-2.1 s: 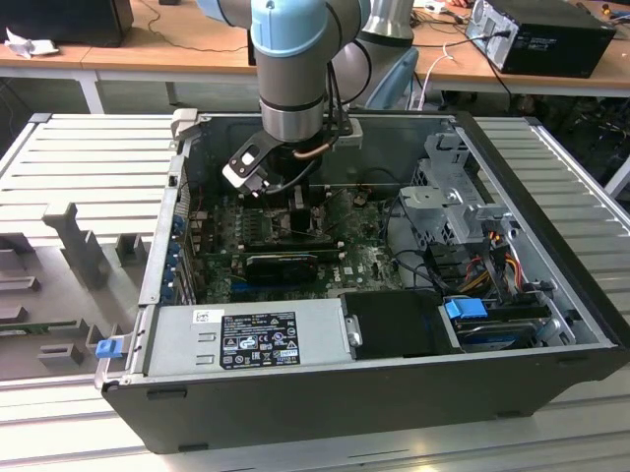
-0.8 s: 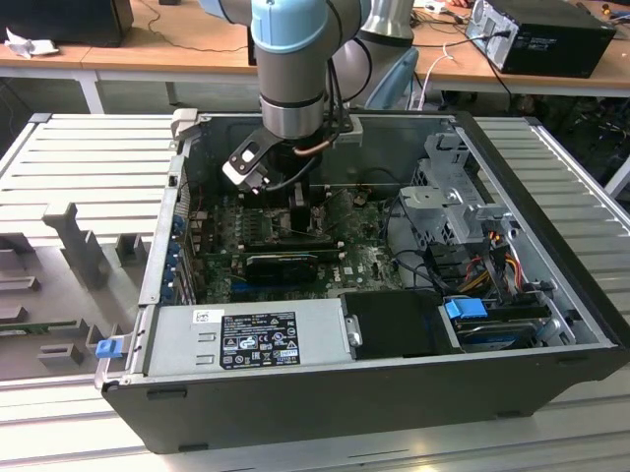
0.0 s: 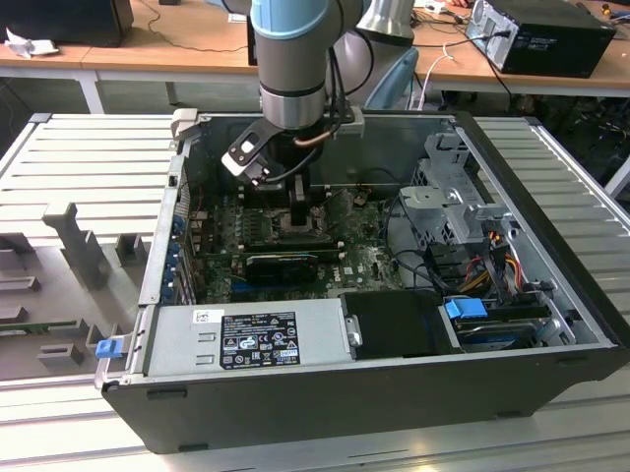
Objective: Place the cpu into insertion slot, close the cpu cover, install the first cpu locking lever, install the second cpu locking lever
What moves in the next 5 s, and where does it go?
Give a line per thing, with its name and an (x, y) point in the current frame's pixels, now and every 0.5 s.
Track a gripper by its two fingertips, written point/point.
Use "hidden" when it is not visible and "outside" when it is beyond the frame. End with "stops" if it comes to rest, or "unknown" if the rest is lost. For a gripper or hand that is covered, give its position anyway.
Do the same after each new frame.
gripper: (299, 227)/(297, 210) (298, 217)/(298, 217) (298, 215)/(298, 215) (298, 214)/(298, 214) (299, 212)/(299, 212) (301, 212)/(301, 212) (305, 212)/(305, 212) (306, 211)/(306, 211) (315, 210)/(315, 210) (318, 207)/(318, 207) (320, 200)/(320, 200)

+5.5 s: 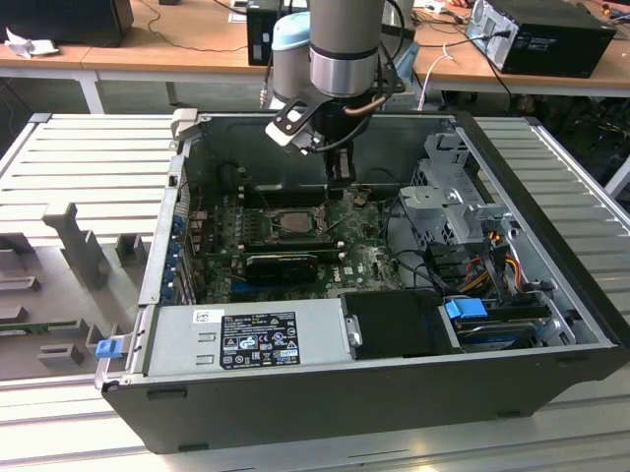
gripper: (335, 199)/(335, 199) (348, 199)/(348, 199) (359, 199)/(359, 198) (363, 203)/(363, 203) (360, 204)/(360, 204) (358, 205)/(358, 204) (355, 205)/(355, 204) (353, 205)/(353, 204) (351, 205)/(351, 204) stops

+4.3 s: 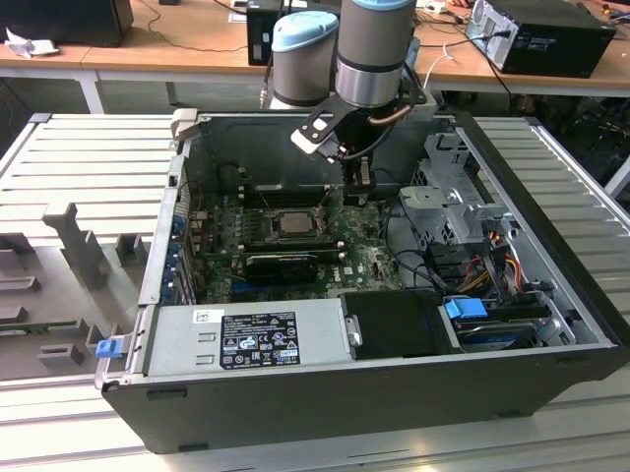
gripper: (350, 205)/(350, 204) (348, 205)/(348, 205) (347, 205)/(347, 205) (346, 205)/(346, 205) (345, 205)/(345, 205) (343, 205)/(343, 205) (341, 205)/(341, 205) (340, 205)/(340, 205) stops

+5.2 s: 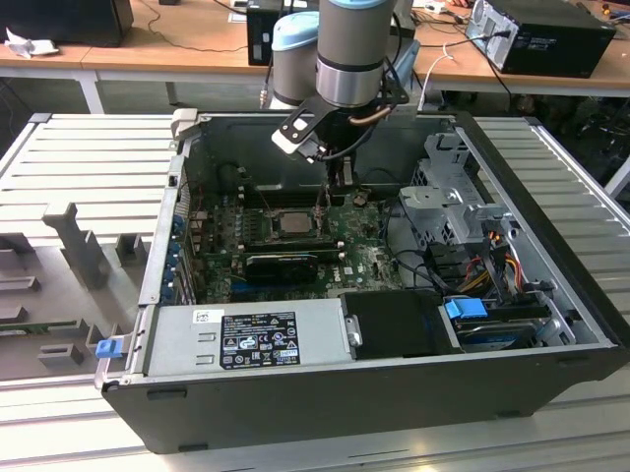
metal CPU socket cover: (321, 206) (319, 206) (318, 206) (313, 209) (308, 213) (303, 217) (298, 221) stops
gripper: (335, 205)/(335, 205) (333, 205)/(333, 205) (331, 205)/(331, 205) (328, 205)/(328, 205) (324, 207)/(324, 206) (314, 211)/(314, 211) (307, 215)/(307, 215) (302, 217)/(302, 217) (294, 218)/(294, 217) (289, 222)/(289, 222) (286, 225)/(286, 225)

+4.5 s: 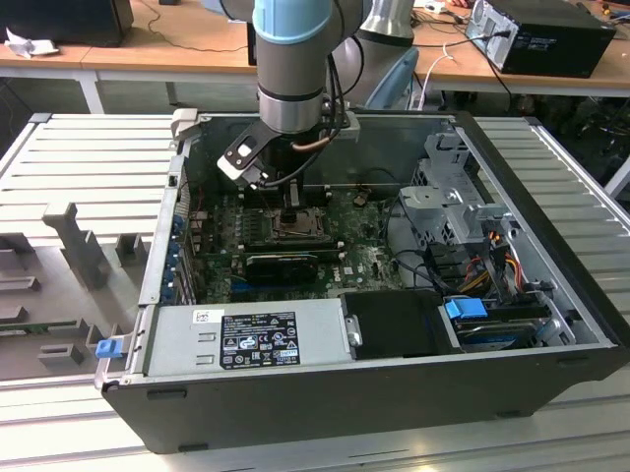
gripper: (289, 222)/(289, 222) (286, 225)/(286, 225) (286, 224)/(286, 223) (292, 223)/(292, 222) (296, 223)/(296, 222) (296, 222)/(296, 221) (297, 220)/(297, 220) (297, 218)/(297, 217) (297, 211)/(297, 211) (297, 202)/(297, 202) (298, 194)/(298, 194)

